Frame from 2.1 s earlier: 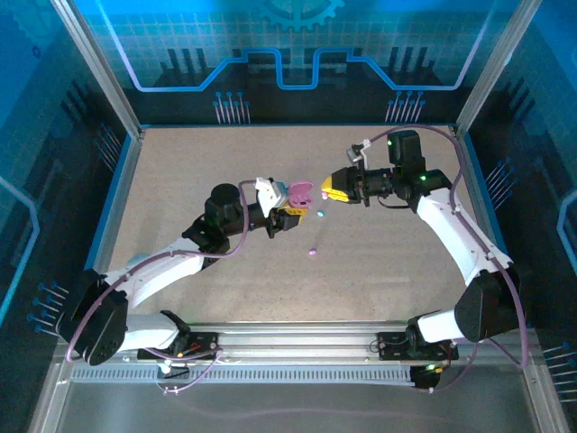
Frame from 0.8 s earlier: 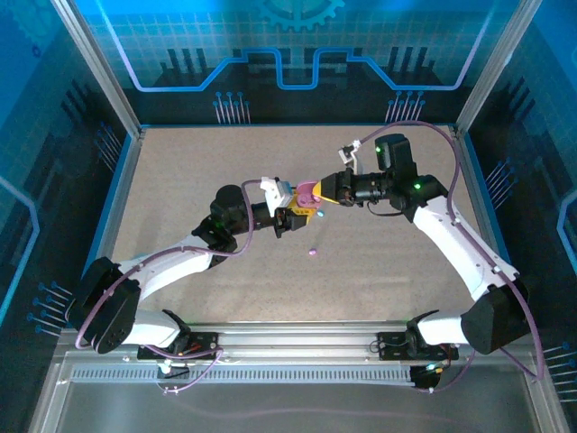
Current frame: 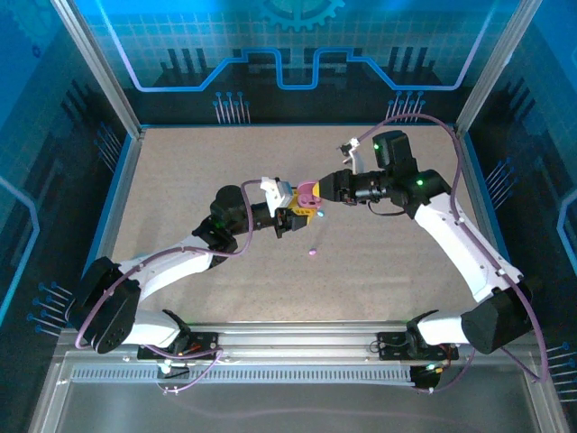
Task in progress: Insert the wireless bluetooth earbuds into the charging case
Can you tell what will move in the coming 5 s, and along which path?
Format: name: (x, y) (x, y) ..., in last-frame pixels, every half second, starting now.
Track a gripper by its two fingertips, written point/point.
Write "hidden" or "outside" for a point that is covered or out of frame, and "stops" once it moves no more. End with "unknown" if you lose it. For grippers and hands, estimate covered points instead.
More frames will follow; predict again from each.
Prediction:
pink charging case: (308, 196) (308, 196) (308, 195) (308, 195) (307, 195) (301, 190) (294, 186) stops
pink earbud: (316, 199) (316, 199) (315, 199) (314, 199) (314, 199) (307, 195) (301, 190) stops
robot's left gripper: (311, 198)/(315, 209) (311, 198)/(315, 209) (310, 197)/(314, 208) (310, 197)/(314, 208) (310, 197)/(314, 208) (308, 195)/(313, 206) (298, 187)/(304, 199) (291, 184)/(297, 196) stops
robot's right gripper: (314, 192)/(320, 193) (314, 191)/(322, 193) (318, 192)/(323, 193) (318, 191)/(321, 192) (316, 190)/(321, 192) (335, 183)/(342, 184) (338, 214)/(346, 218) (314, 247)/(325, 249) (301, 239)/(312, 239) (304, 244)/(312, 244) (310, 254)/(319, 253)

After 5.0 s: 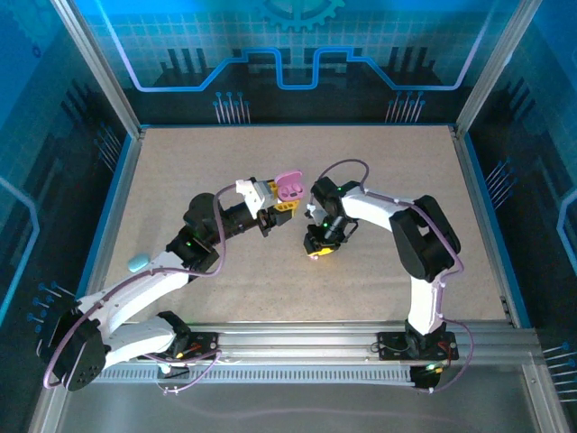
pink charging case: (290, 186) (290, 186) (288, 185) (288, 185) (288, 185) (288, 185) (292, 187) (307, 194) (317, 197) stops
pink earbud: (297, 189) (296, 189) (295, 188) (295, 188) (295, 188) (295, 188) (299, 190) (313, 197) (322, 201) hidden hidden
pink earbud: (314, 257) (314, 257) (314, 257) (314, 253) (315, 238) (316, 222) (318, 209) (320, 201) (317, 200) stops
robot's left gripper: (291, 187)/(297, 199) (290, 187)/(297, 198) (290, 186)/(297, 197) (289, 186)/(296, 197) (288, 185)/(295, 196) (284, 183)/(292, 194) (291, 189)/(298, 199) (305, 196)/(312, 206) (318, 197)/(325, 208) stops
robot's right gripper: (310, 254)/(319, 253) (306, 249)/(316, 246) (307, 255)/(316, 252) (309, 256)/(315, 254) (310, 238)/(313, 239) (309, 213)/(310, 216) (318, 201)/(319, 204) (322, 192)/(323, 194) (316, 194)/(319, 196) (316, 195)/(319, 196) (311, 197)/(316, 198)

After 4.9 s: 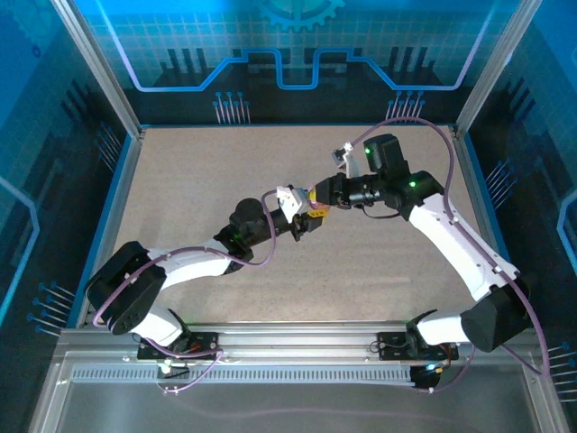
robot's right gripper: (312, 197)/(315, 198) (313, 198)/(317, 199) (313, 198)/(319, 199) (311, 196)/(321, 198) (313, 191)/(323, 193) (332, 181)/(342, 181) (335, 173)/(346, 177) (327, 184)/(337, 188) (325, 192)/(333, 197) (321, 199)/(325, 204) (321, 197)/(324, 201)

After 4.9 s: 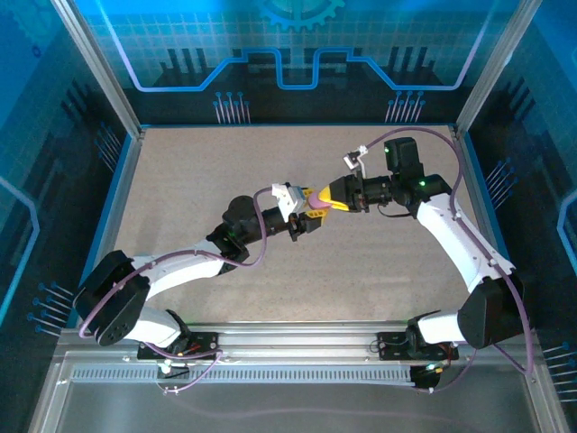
pink charging case: (320, 200) (317, 199) (315, 197) (300, 201) (288, 217) stops
robot's left gripper: (321, 197)/(327, 209) (316, 197)/(324, 210) (304, 192)/(318, 211) (279, 181)/(300, 203) (261, 178)/(287, 196) (255, 178)/(282, 192) (256, 178)/(283, 191) (261, 174)/(288, 185) (224, 188)/(252, 189) (141, 255)/(161, 229) (139, 277)/(150, 248)
robot's right gripper: (321, 197)/(324, 201) (319, 197)/(322, 202) (318, 193)/(321, 197) (303, 194)/(307, 198) (285, 217)/(291, 220) (284, 214)/(293, 218) (288, 215)/(301, 219) (288, 208)/(306, 213) (294, 206)/(313, 210) (295, 198)/(314, 201) (293, 202)/(311, 204)

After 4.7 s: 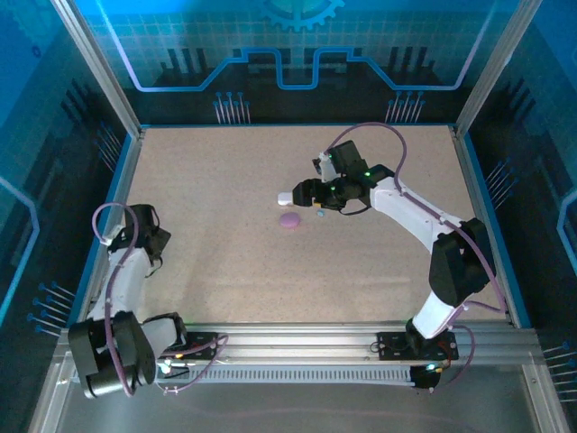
light blue charging case: hidden hidden hidden hidden hidden (216, 248) (261, 252) (272, 253) (271, 253) (271, 253) (277, 244)
robot's left gripper: (137, 269)/(154, 240) (137, 275)/(146, 245) (135, 270)/(139, 246) (138, 270)/(141, 253) (158, 256)/(162, 242) (210, 248)/(218, 236) (262, 255)/(272, 245) (259, 254)/(275, 239) (220, 227)/(243, 211) (196, 221)/(221, 205) (198, 220)/(223, 205)
robot's right gripper: (295, 201)/(314, 203) (293, 201)/(311, 204) (293, 203)/(311, 206) (293, 206)/(311, 209) (295, 211)/(314, 215) (303, 217)/(322, 220) (312, 224)/(332, 228) (315, 223)/(333, 223) (279, 262)/(293, 244) (271, 263)/(285, 243) (267, 260)/(274, 248)

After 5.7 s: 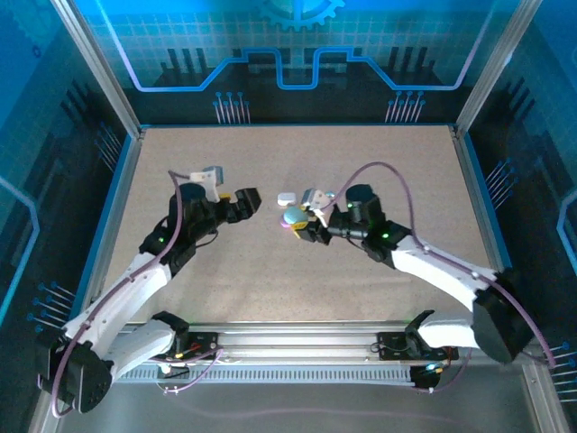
light blue charging case: (295, 216) (313, 207) (315, 205) (317, 203) (318, 202) (317, 203) (314, 205) (309, 207) stops
robot's left gripper: (231, 195)/(256, 191) (299, 191)/(309, 197) (314, 200)/(318, 202) (316, 196)/(320, 196) (317, 195)/(320, 195) (316, 196)/(320, 196) (305, 201)/(309, 215) (309, 206)/(310, 218) stops
robot's right gripper: (293, 225)/(297, 213) (310, 216)/(315, 203) (311, 212)/(317, 199) (318, 213)/(330, 191) (319, 210)/(328, 193) (318, 210)/(325, 197) (314, 212)/(315, 200) (315, 218)/(314, 207) (317, 218)/(316, 204) (319, 206)/(322, 193) (315, 203)/(316, 197)

